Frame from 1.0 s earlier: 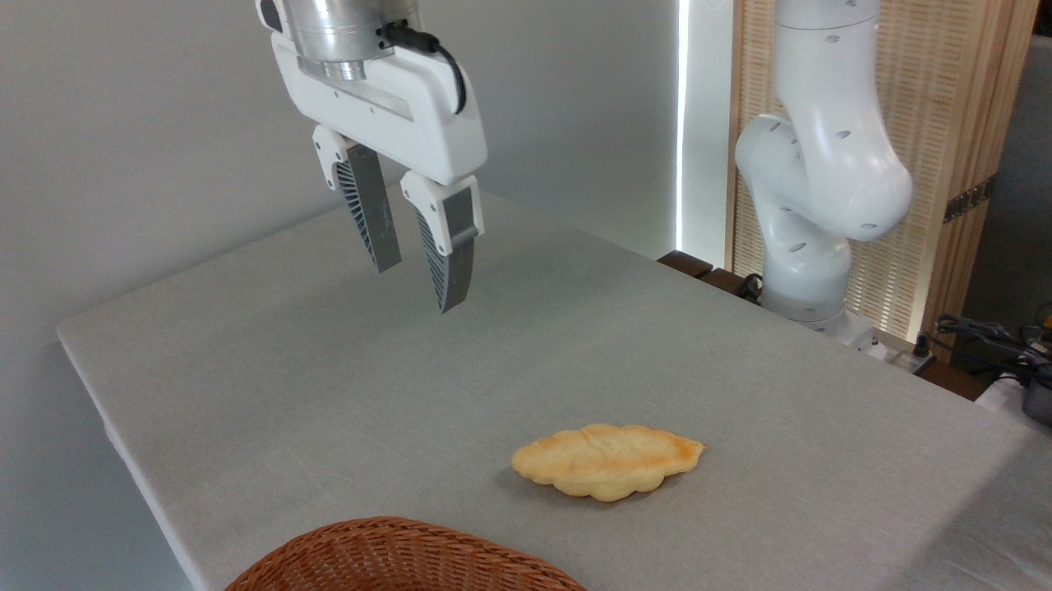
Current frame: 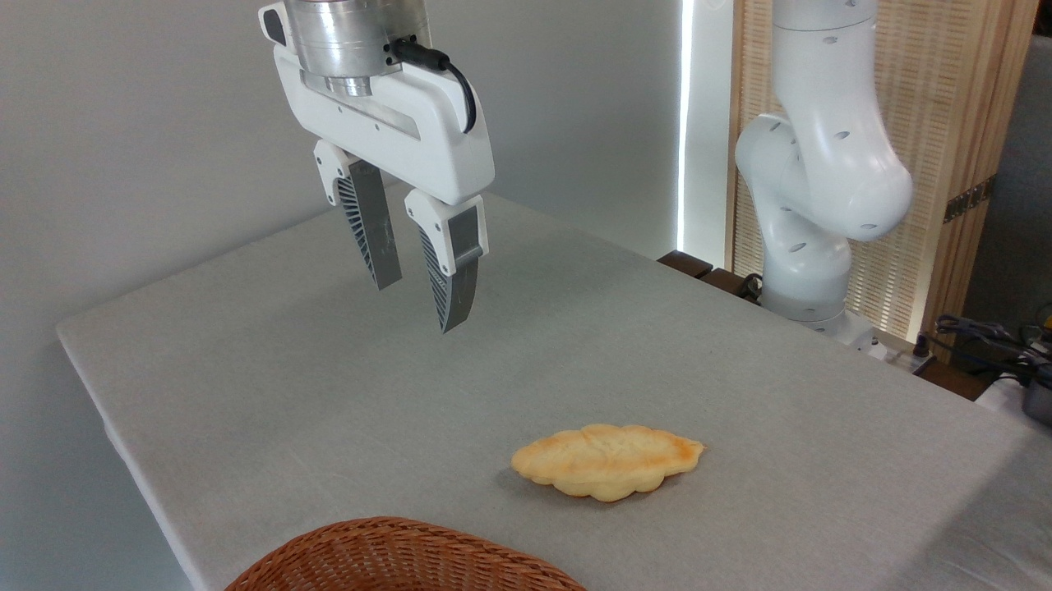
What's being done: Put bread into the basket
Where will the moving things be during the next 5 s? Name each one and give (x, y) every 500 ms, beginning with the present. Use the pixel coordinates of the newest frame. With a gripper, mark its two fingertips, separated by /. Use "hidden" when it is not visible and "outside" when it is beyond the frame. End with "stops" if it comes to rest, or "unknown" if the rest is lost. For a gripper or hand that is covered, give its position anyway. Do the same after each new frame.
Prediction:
golden leaf-shaped bread: (607, 461) (607, 461) (607, 461) (607, 461) (607, 461) (607, 461) (607, 461) (606, 461) (605, 461) (598, 458) (562, 443)
white two-finger robot gripper: (390, 286)/(454, 328) (390, 284)/(452, 327) (390, 286)/(454, 328) (386, 283)/(448, 327) (433, 315)/(481, 358) (513, 370)/(540, 411) (582, 426)/(596, 471) (597, 447)/(609, 492) (595, 456)/(604, 500) (588, 455)/(596, 495) (552, 430)/(559, 466)

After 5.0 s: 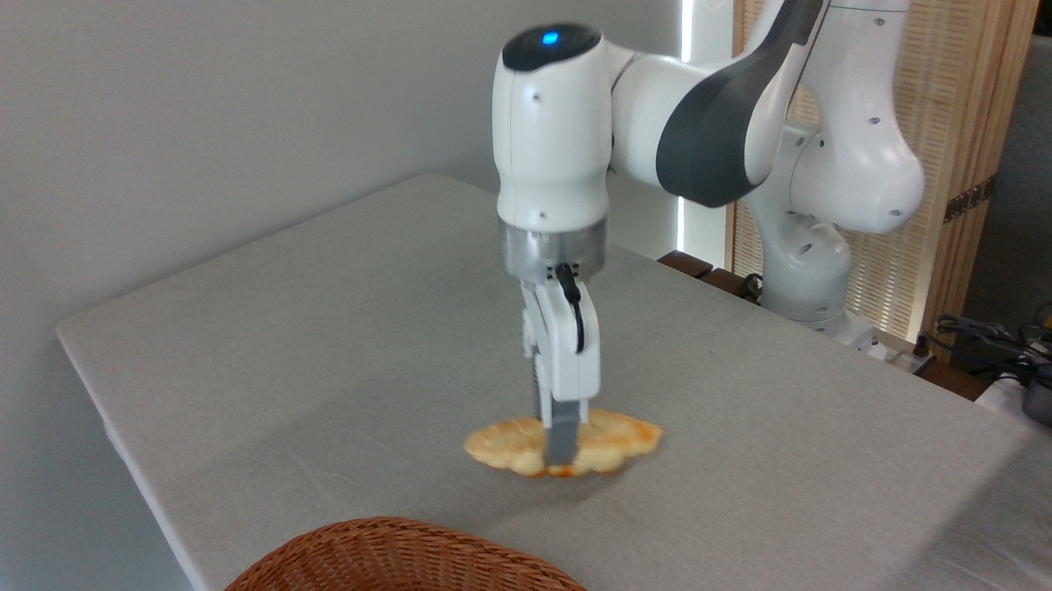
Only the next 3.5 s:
golden leaf-shaped bread: (562, 443) (375, 448) (334, 532) hidden hidden hidden hidden hidden
white two-finger robot gripper: (552, 430)/(559, 466) (365, 428)/(381, 473) (327, 502)/(335, 555) (323, 516)/(330, 569) (318, 530)/(324, 583) (336, 485)/(353, 536) (387, 352)/(434, 397) (398, 307)/(459, 346)

